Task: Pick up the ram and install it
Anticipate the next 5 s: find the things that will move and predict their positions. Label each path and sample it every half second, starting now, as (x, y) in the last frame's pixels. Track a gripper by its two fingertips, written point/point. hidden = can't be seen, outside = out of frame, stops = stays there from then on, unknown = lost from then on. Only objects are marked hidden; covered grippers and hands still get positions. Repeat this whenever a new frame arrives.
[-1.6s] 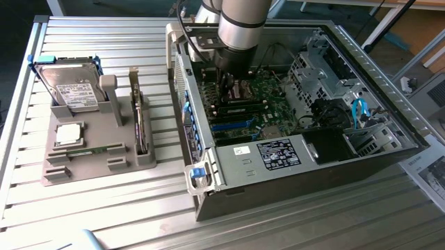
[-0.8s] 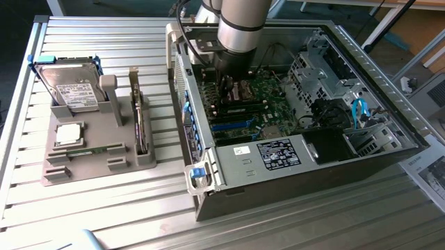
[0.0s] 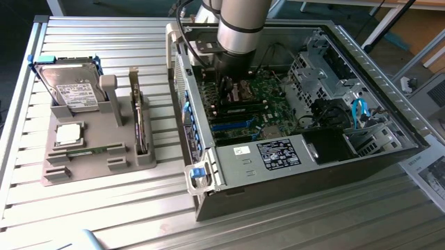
robot gripper: (218, 106)/(220, 108) (218, 106)/(220, 108) (218, 106)/(220, 108) (218, 106)/(220, 108) (219, 106)/(221, 107) (219, 101)/(221, 103) (220, 97)/(222, 99) (221, 93)/(223, 95) (222, 90)/(224, 91) (224, 87)/(226, 88) (228, 85)/(230, 87)

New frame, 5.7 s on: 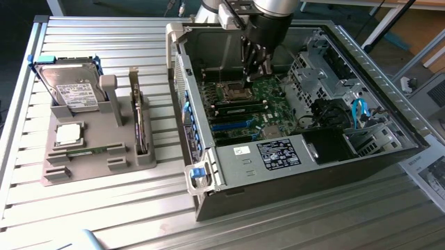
robot gripper: (242, 85)/(244, 87) (252, 85)/(254, 86) (258, 85)/(260, 86) (259, 85)/(261, 86) (260, 83)/(262, 84) (261, 81)/(263, 83) (261, 80)/(264, 81) stops

